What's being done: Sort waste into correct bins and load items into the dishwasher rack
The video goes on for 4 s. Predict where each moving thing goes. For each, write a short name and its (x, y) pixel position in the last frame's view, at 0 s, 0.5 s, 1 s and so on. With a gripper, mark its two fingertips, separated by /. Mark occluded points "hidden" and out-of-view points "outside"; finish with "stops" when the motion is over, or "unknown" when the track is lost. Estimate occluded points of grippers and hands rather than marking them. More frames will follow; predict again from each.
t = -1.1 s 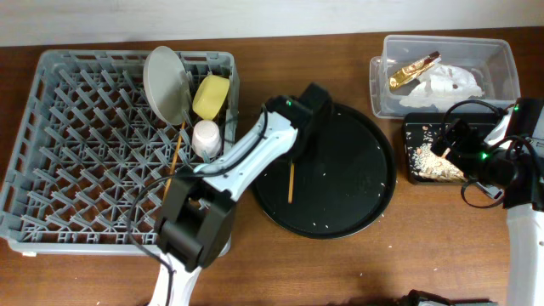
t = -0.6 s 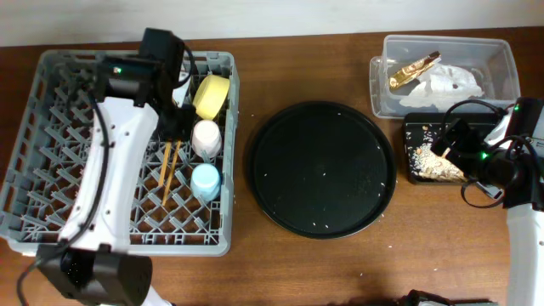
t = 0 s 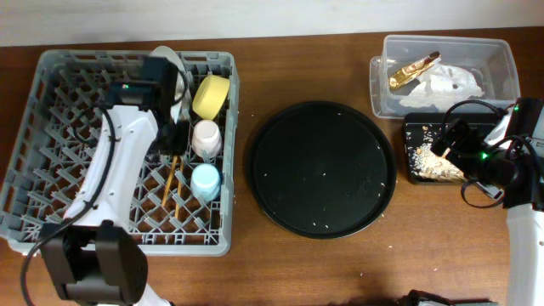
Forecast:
robot's left gripper: (156, 150)/(176, 151) (144, 101)/(194, 101) (144, 100)/(195, 101) (144, 100)/(195, 101) (144, 100)/(195, 101) (139, 109)/(189, 110) (133, 187)/(181, 185) (129, 197)/(176, 193) (129, 197)/(176, 193)
robot's right gripper: (435, 137)/(472, 167) (435, 137)/(472, 167) (400, 122)/(444, 131) (385, 180)/(428, 179) (378, 185)/(418, 183) stops

